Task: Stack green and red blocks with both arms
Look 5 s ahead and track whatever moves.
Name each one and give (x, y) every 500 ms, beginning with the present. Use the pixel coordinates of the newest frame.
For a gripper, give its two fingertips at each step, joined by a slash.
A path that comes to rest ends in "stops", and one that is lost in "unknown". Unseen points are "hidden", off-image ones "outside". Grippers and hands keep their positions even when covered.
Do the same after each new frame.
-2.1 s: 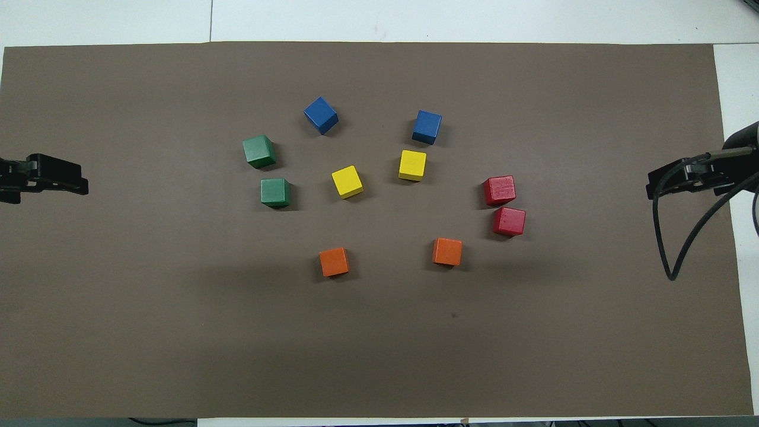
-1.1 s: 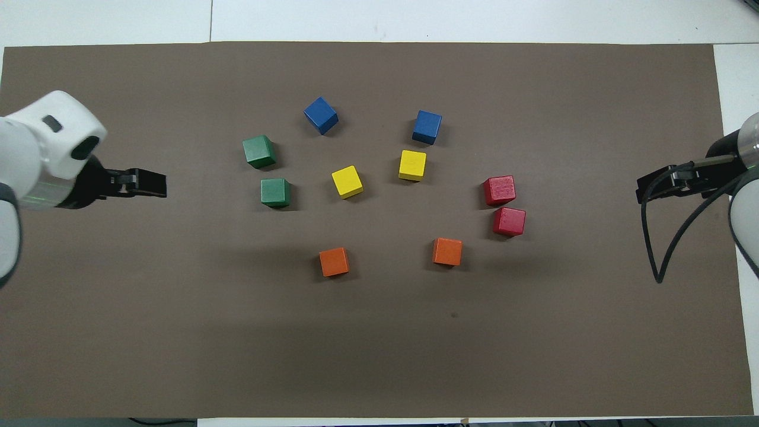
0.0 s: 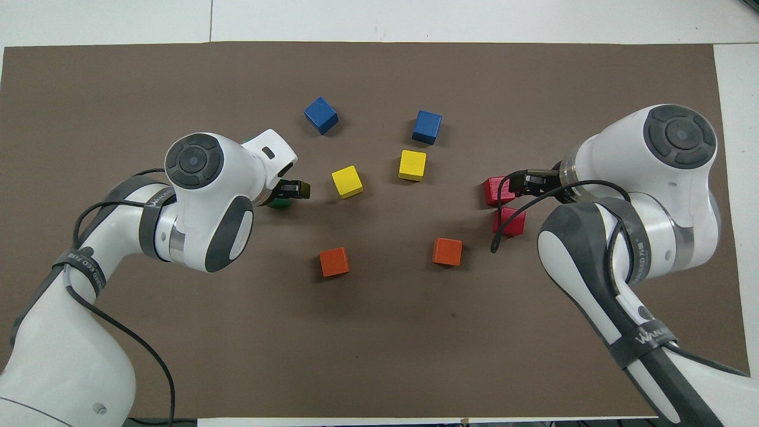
green block: (275, 192) (275, 192) (275, 192) (271, 191) (215, 179) (74, 206) (91, 213) (95, 215) (95, 215) (95, 215) hidden
red block: (509, 222) (509, 222) (509, 222) (509, 222) (509, 222) (509, 222) (529, 212) (589, 183) (599, 179) (598, 194) (601, 199)
robot's left gripper: (296, 190)/(254, 189) (298, 195)/(258, 194) (294, 197)/(265, 196) (285, 193)/(262, 193) (213, 184)/(188, 188) (86, 210)/(60, 213) (103, 217)/(78, 218) (105, 219)/(82, 220) (106, 214)/(71, 214) (122, 163)/(76, 168) (234, 146)/(190, 160)
robot's right gripper: (567, 197)/(519, 191) (546, 201)/(501, 192) (540, 209)/(497, 200) (537, 212)/(494, 203) (532, 217)/(491, 209) (522, 218)/(492, 213) (548, 203)/(523, 201) (612, 168)/(586, 172) (611, 171)/(586, 176) (610, 186)/(586, 189) (612, 191)/(589, 195)

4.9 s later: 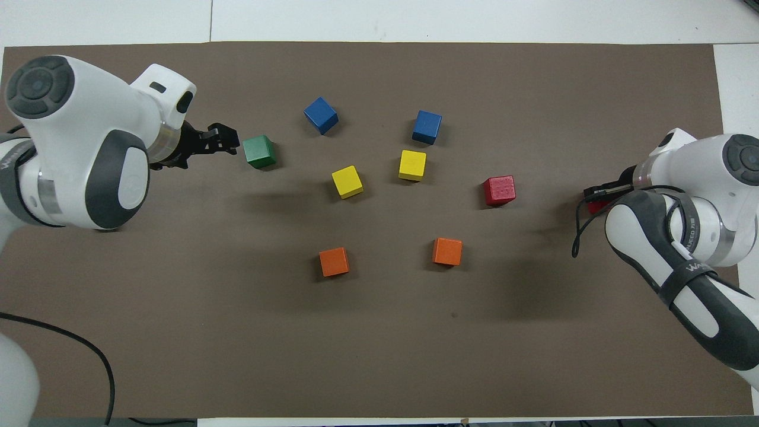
green block: (259, 151) (259, 151) (259, 151) (258, 152) (232, 152) (148, 166) (72, 198) (58, 212) (66, 214) (73, 215) (76, 215)
red block: (499, 190) (499, 190) (499, 190) (499, 190) (499, 190) (499, 190) (499, 190) (501, 189) (508, 188) (518, 186) (532, 183)
robot's left gripper: (226, 148)/(181, 161) (268, 133)/(228, 145) (268, 134)/(230, 145) (265, 142)/(244, 149) (258, 139)/(236, 146) (149, 151)/(121, 155) (76, 200)/(50, 198) (79, 204)/(53, 201) (84, 207)/(58, 205) (89, 207)/(64, 206) (92, 208)/(67, 207)
robot's right gripper: (612, 191)/(589, 195) (611, 192)/(588, 195) (625, 185)/(584, 191) (633, 159)/(585, 164) (537, 164)/(489, 164) (533, 170)/(488, 168) (528, 181)/(485, 180) (525, 195)/(483, 195) (530, 193)/(493, 195) (528, 192)/(504, 193) (570, 180)/(543, 183)

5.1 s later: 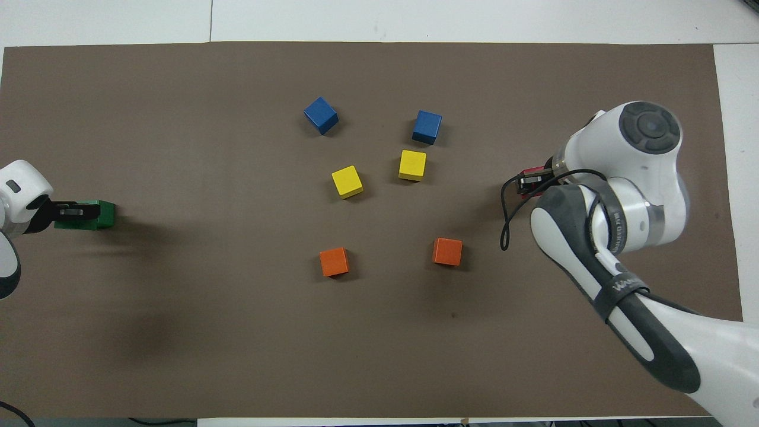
red block: (536, 181) (635, 176) (636, 182) (632, 185) (627, 188) (621, 189) (617, 191) stops
robot's left gripper: (91, 207)/(66, 207) (91, 207)/(66, 207) (97, 207)/(62, 206) (95, 203)/(51, 202) (65, 185)/(16, 184) (51, 189)/outside (49, 196)/outside (65, 194)/(3, 204) (70, 195)/(5, 202) (63, 185)/outside (63, 184)/outside
robot's right gripper: (592, 177)/(564, 180) (657, 182)/(628, 186) (653, 189)/(625, 193) (651, 193)/(623, 196) (644, 193)/(617, 197) (638, 194)/(612, 198) stops

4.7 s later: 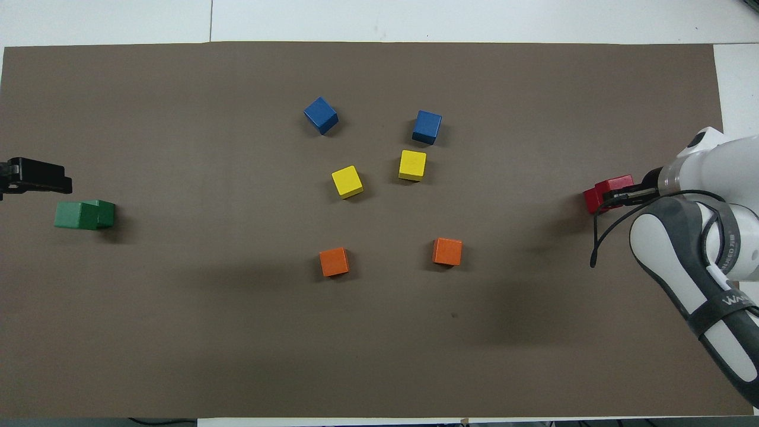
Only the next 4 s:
robot's right gripper: (633, 196)/(607, 199) (633, 196)/(607, 200) (633, 197)/(607, 200) (633, 197)/(607, 200) (637, 199)/(595, 204) (644, 181)/(595, 186) (692, 190)/(631, 197) (725, 202)/(658, 208) (722, 192)/(656, 197)

